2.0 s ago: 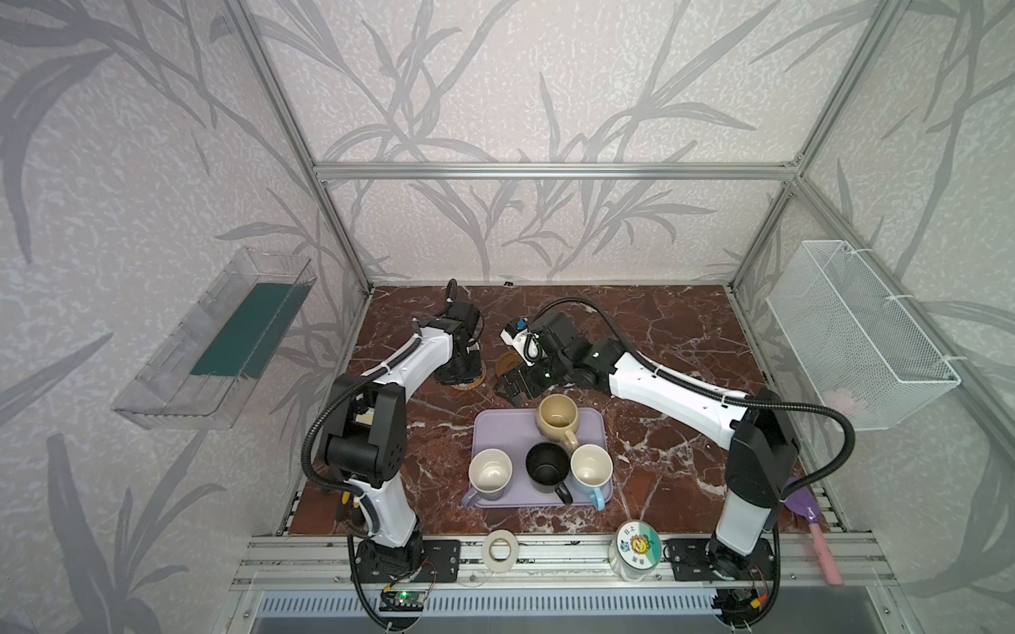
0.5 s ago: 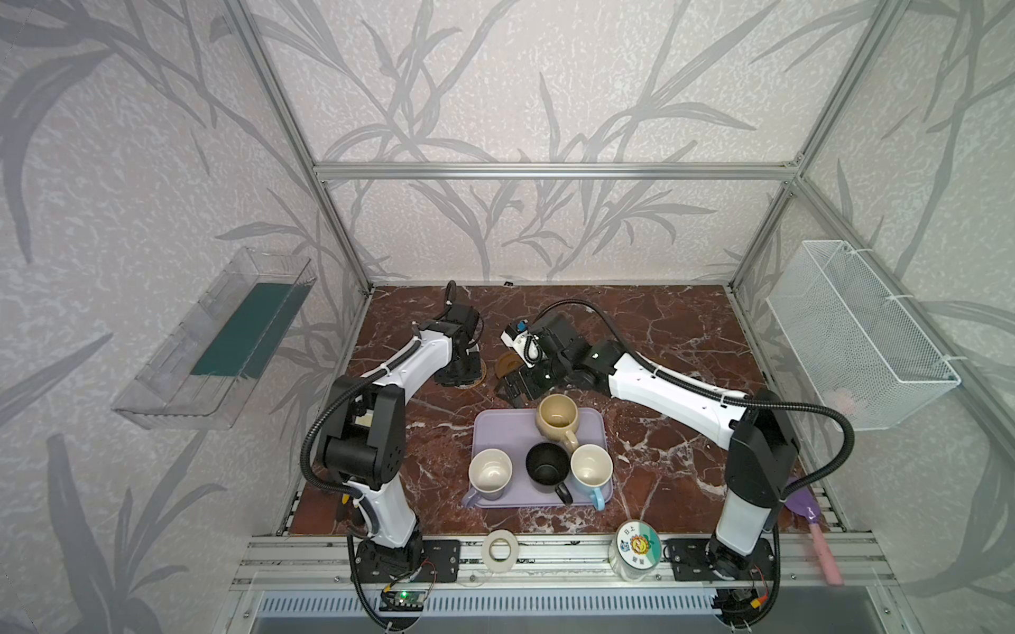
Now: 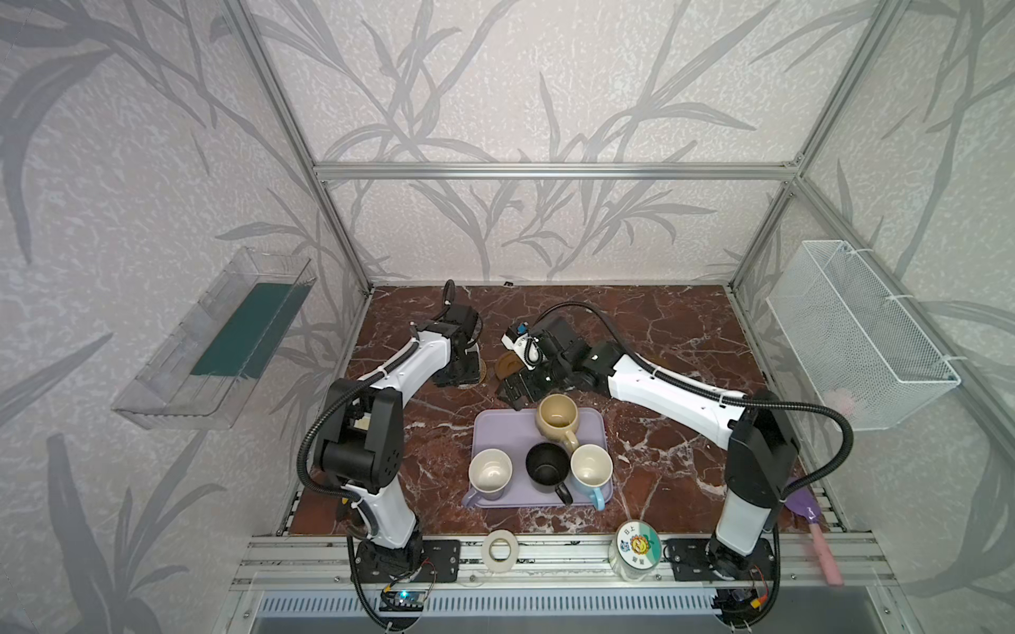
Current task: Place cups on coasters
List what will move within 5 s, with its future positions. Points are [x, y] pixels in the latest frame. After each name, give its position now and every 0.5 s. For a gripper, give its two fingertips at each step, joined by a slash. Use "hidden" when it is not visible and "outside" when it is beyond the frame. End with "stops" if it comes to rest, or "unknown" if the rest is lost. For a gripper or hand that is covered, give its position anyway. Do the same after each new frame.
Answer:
robot's left gripper: [450, 382]/[470, 379] [438, 380]/[477, 375] [440, 363]/[481, 355] [464, 365]/[501, 355] [493, 399]/[528, 392] [492, 408]/[527, 401] stops
robot's right gripper: [496, 396]/[525, 376] [500, 400]/[530, 380] [533, 395]/[565, 371] [555, 416]/[587, 392] [558, 435]/[587, 415] [557, 439]/[581, 423] [560, 442]/[580, 428] [560, 443]/[578, 431] stops

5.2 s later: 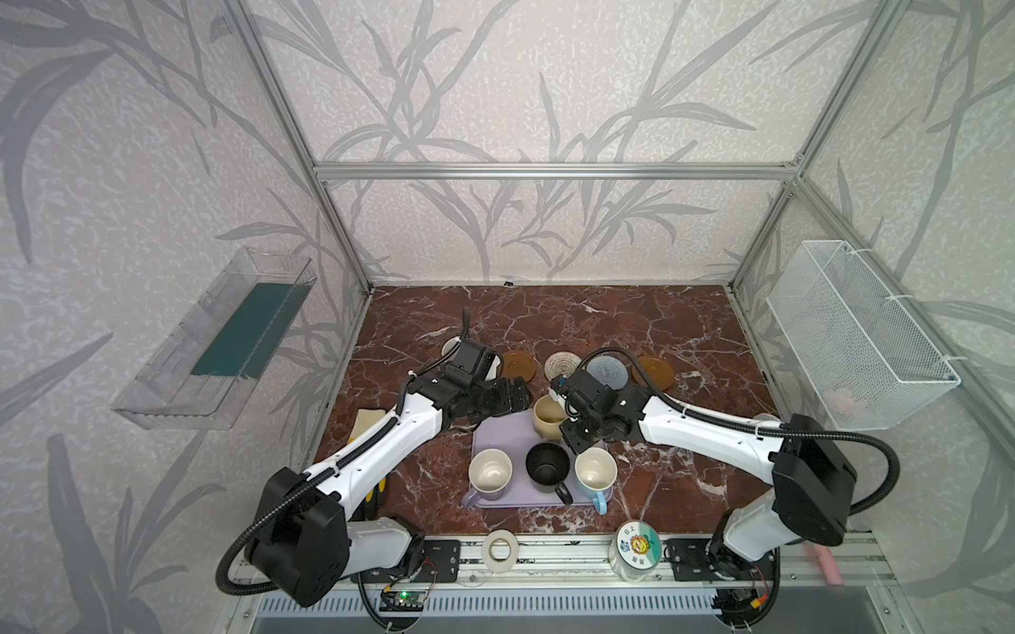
tan mug: [553, 420] [553, 420] [551, 419] [550, 419] [548, 418] [547, 418] [547, 415] [544, 408] [536, 380] [518, 367] hidden
robot's left gripper: [499, 409]/[533, 399] [499, 409]/[533, 398] [500, 409]/[534, 399] [500, 409]/[534, 399] [500, 409]/[534, 399] [500, 409]/[534, 399] [500, 409]/[534, 399] [498, 406]/[533, 396] [483, 381]/[515, 368] [464, 368]/[498, 350] [456, 365]/[489, 345]
robot's right gripper: [566, 437]/[572, 433] [566, 436]/[572, 432] [563, 437]/[569, 433] [562, 442]/[570, 436] [561, 444]/[571, 437] [563, 443]/[568, 439] [561, 440]/[567, 436] [560, 434]/[566, 430] [550, 407]/[556, 403] [533, 388]/[540, 386] [516, 375]/[523, 374]

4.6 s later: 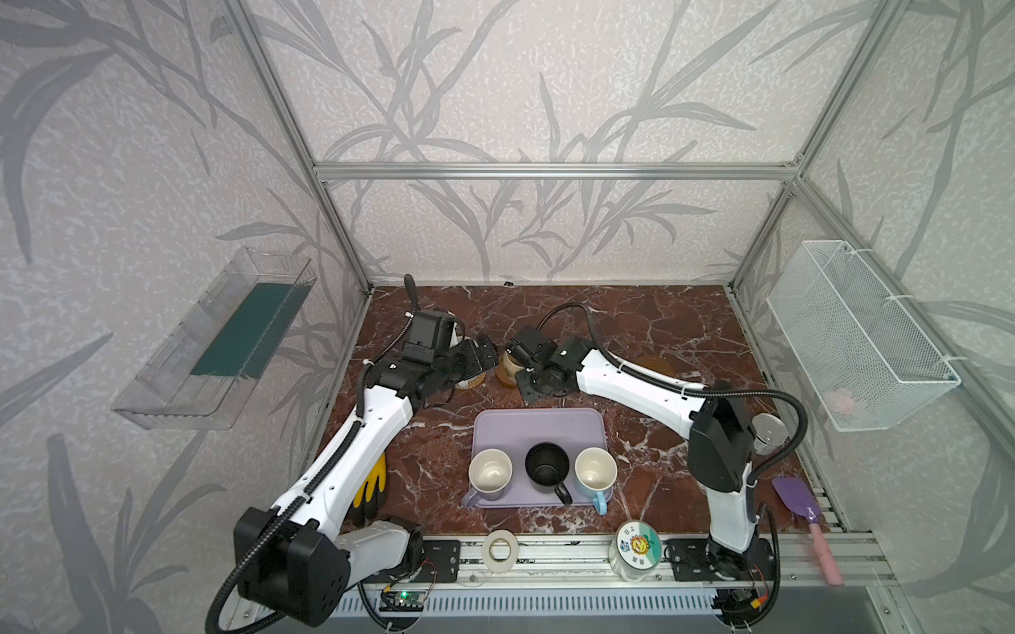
robot's left gripper: [463, 368]/[497, 350] [455, 367]/[488, 347] [451, 368]/[483, 348] [451, 373]/[481, 352] [449, 374]/[479, 353] [447, 377]/[477, 356] [446, 376]/[477, 355] [447, 377]/[477, 356] [447, 378]/[477, 357] [446, 377]/[477, 356] [446, 386]/[478, 367]
robot's right gripper: [530, 386]/[537, 384] [515, 375]/[522, 373] [512, 370]/[519, 369] [514, 376]/[520, 375] [512, 378]/[519, 377] [512, 382]/[518, 381] [511, 381]/[518, 380] [511, 382]/[518, 381] [506, 384]/[520, 382] [504, 388]/[530, 384] [506, 376]/[545, 369]

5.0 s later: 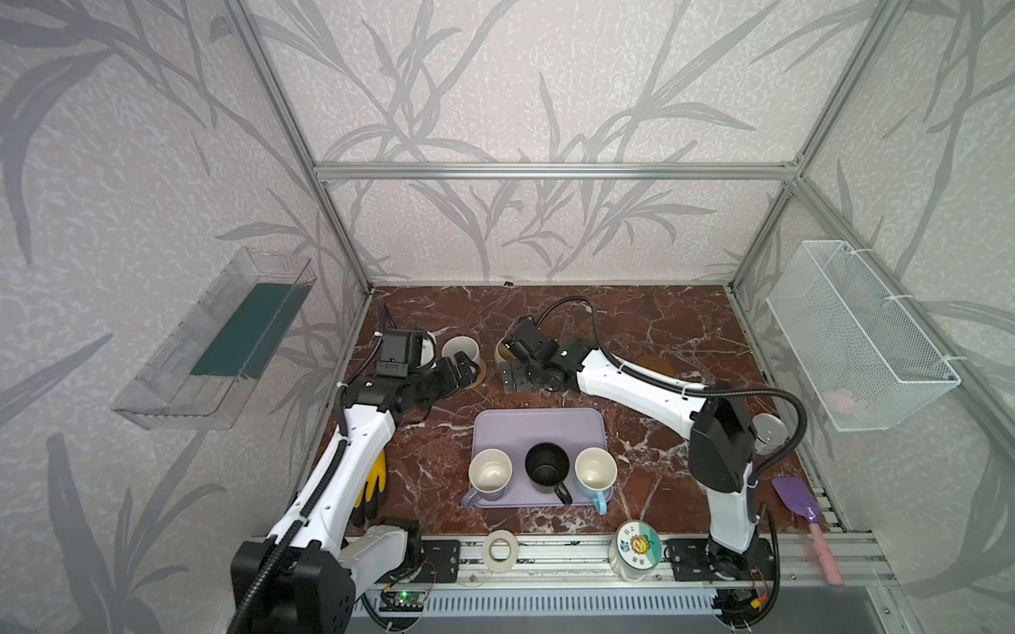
robot's left gripper: [446, 388]/[479, 369] [445, 409]/[481, 393] [454, 445]/[496, 439] [463, 469]/[507, 474] [464, 482]/[508, 489] [468, 484]/[501, 489] [477, 479]/[494, 482] [482, 474]/[494, 475] [485, 473]/[491, 473] [482, 470]/[488, 471] [486, 452]/[493, 452]
robot's right gripper: [507, 376]/[546, 368] [517, 363]/[557, 352] [524, 393]/[560, 376] [528, 398]/[564, 381] [529, 400]/[564, 382] [530, 402]/[566, 383] [530, 402]/[566, 384] [532, 403]/[568, 385] [533, 404]/[568, 386] [534, 402]/[569, 384] [538, 394]/[575, 377]

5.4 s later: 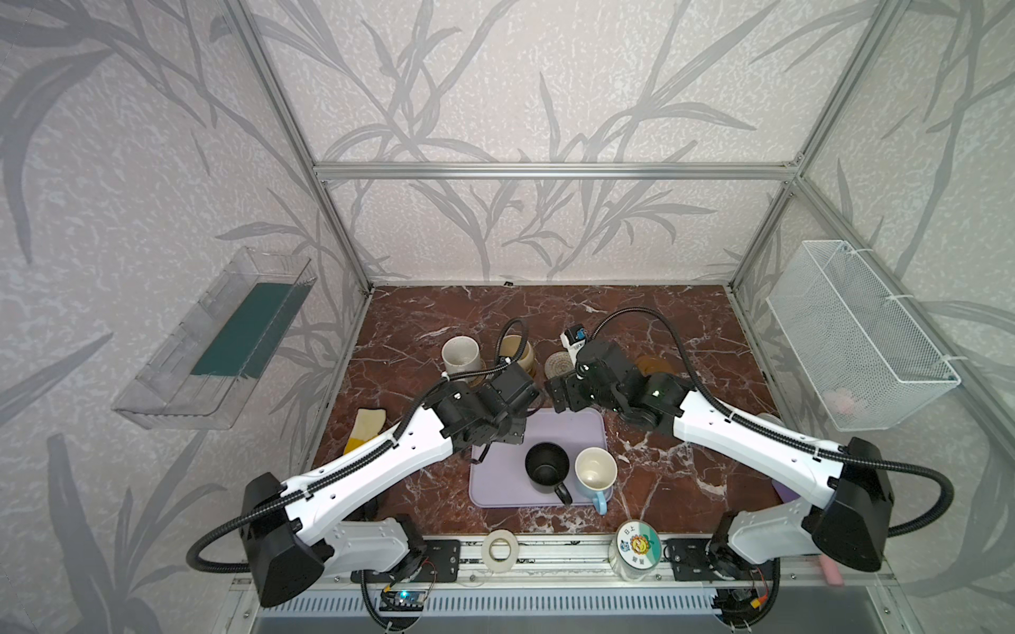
robot's left gripper: [503, 421]/[509, 422] [528, 401]/[534, 402] [535, 387]/[541, 388] [543, 373]/[549, 374] [549, 368]/[555, 368] [556, 370]/[561, 371] [557, 375]/[562, 375] [558, 377]/[563, 378] [563, 377]/[569, 377] stops
robot's right gripper: [546, 384]/[584, 368] [573, 368]/[613, 356] [581, 378]/[617, 363] [585, 377]/[621, 362] [589, 373]/[626, 363] [591, 372]/[629, 368] [590, 376]/[628, 372] [594, 382]/[631, 379] stops

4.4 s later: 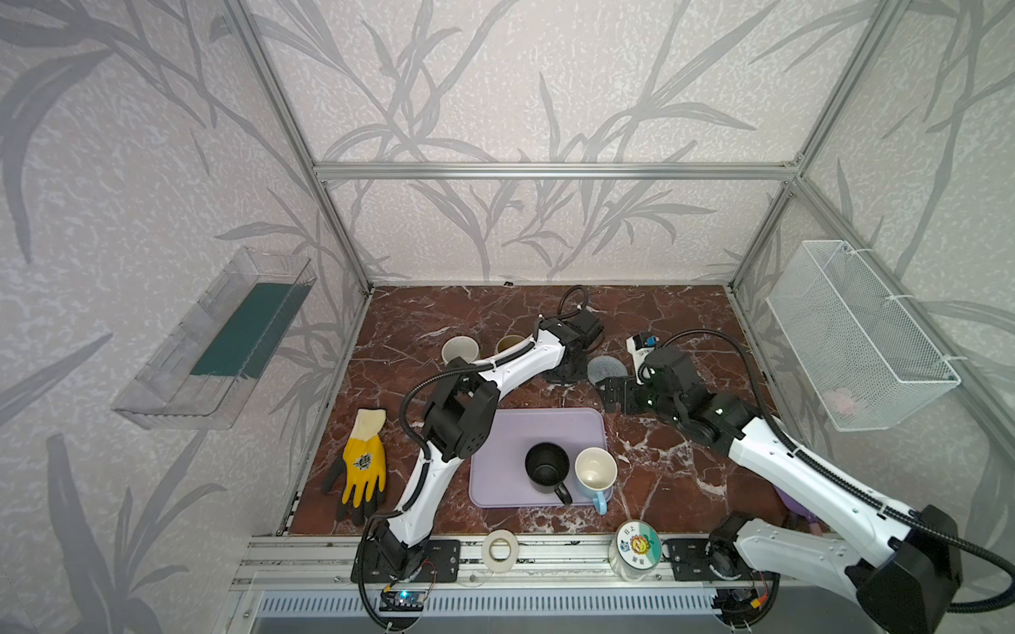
robot's left gripper: [564, 378]/[569, 378] [564, 378]/[571, 378] [562, 378]/[574, 377] [552, 376]/[581, 375] [549, 351]/[589, 349] [528, 328]/[569, 323] [507, 345]/[546, 337] [500, 371]/[539, 361] [500, 377]/[537, 366] stops
robot's right gripper: [598, 385]/[635, 382] [598, 386]/[636, 383] [599, 388]/[637, 384] [599, 388]/[637, 384] [596, 397]/[631, 387] [569, 460]/[601, 431] [555, 486]/[582, 451] [555, 492]/[571, 470] [556, 501]/[568, 484] stops

